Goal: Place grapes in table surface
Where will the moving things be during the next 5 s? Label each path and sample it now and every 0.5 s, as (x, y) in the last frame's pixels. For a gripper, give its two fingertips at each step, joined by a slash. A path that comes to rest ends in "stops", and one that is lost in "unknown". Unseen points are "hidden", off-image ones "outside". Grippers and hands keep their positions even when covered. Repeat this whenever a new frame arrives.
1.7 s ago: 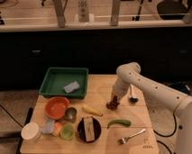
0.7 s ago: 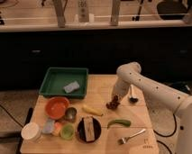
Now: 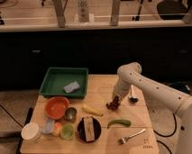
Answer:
robot's right gripper: (120, 104)/(112, 99) (121, 104)/(112, 99) (121, 104)/(114, 99) (123, 105)/(113, 98) (124, 105)/(114, 98) (128, 106)/(112, 95) stops

